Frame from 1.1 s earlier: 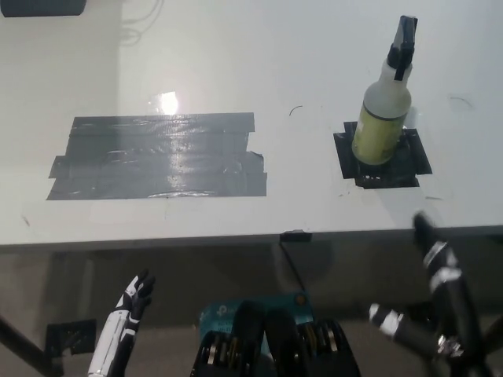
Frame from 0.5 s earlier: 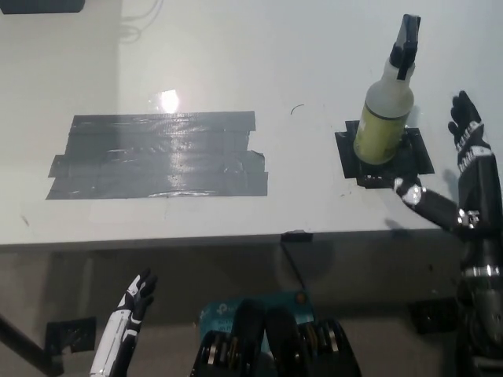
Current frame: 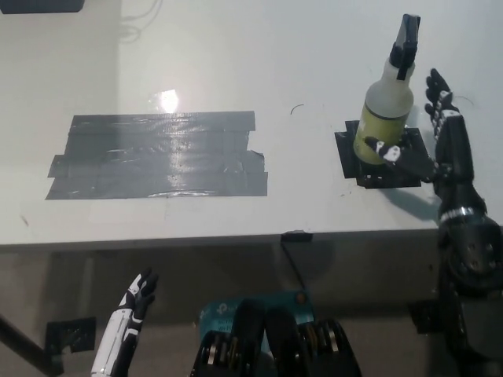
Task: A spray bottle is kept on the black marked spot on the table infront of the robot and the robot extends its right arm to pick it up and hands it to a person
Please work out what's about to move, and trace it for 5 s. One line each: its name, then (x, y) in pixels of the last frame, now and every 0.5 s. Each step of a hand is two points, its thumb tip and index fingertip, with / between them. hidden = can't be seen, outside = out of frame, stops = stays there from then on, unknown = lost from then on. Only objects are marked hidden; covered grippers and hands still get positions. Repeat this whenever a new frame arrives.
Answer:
spray bottle with yellow-green label: (387, 101) (387, 101) (387, 100) (384, 99) (380, 99) (343, 91) (290, 79) (271, 68) (264, 49) hidden hidden
left robot hand: (157, 276)/(150, 269) (160, 274)/(151, 266) (163, 274)/(151, 263) (167, 275)/(151, 261) (169, 274)/(151, 258) (171, 273)/(153, 257) (172, 274)/(157, 258) (174, 274)/(160, 258) (175, 272)/(164, 258) (176, 273)/(167, 261) (176, 278)/(167, 264)
right robot hand: (365, 140)/(434, 69) (352, 126)/(417, 65) (351, 131)/(407, 81) (352, 120)/(401, 85) (350, 113)/(396, 89) (312, 105)/(360, 75) (261, 92)/(307, 57) (244, 83)/(286, 46) (250, 95)/(294, 44) (281, 132)/(325, 53) (346, 256)/(398, 181)
human hand: outside outside outside outside outside outside (250, 17)/(328, 25) (248, 13)/(255, 14) (255, 1)/(261, 2) outside outside

